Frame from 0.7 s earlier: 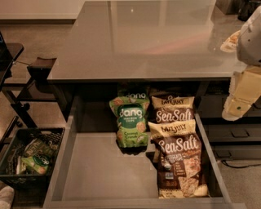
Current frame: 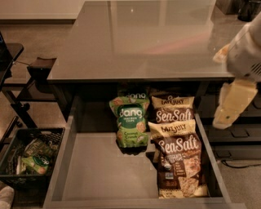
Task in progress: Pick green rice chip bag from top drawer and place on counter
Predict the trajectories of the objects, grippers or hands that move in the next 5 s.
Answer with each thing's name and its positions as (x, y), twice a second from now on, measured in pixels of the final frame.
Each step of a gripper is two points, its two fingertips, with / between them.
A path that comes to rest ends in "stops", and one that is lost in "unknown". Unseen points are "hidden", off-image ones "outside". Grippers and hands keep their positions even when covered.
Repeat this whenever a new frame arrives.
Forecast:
robot gripper: (218, 126)/(215, 60) (205, 131)/(203, 67) (192, 137)/(192, 75) (177, 134)/(181, 75) (162, 132)/(170, 74) (150, 131)/(161, 75) (144, 131)/(153, 80) (138, 132)/(146, 85) (134, 133)/(142, 88) (132, 133)/(138, 91) (128, 134)/(133, 94)

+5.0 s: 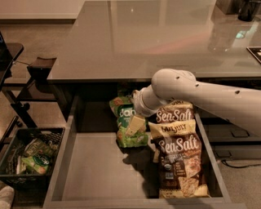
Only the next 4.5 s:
robot gripper: (128, 134)/(133, 94) (128, 135)/(133, 96) (129, 136)/(133, 97) (129, 136)/(133, 99) (129, 136)/(132, 101) (128, 134)/(132, 103) (127, 132)/(131, 105) (130, 125)/(132, 107) (134, 121)/(136, 105) (139, 117)/(142, 100)

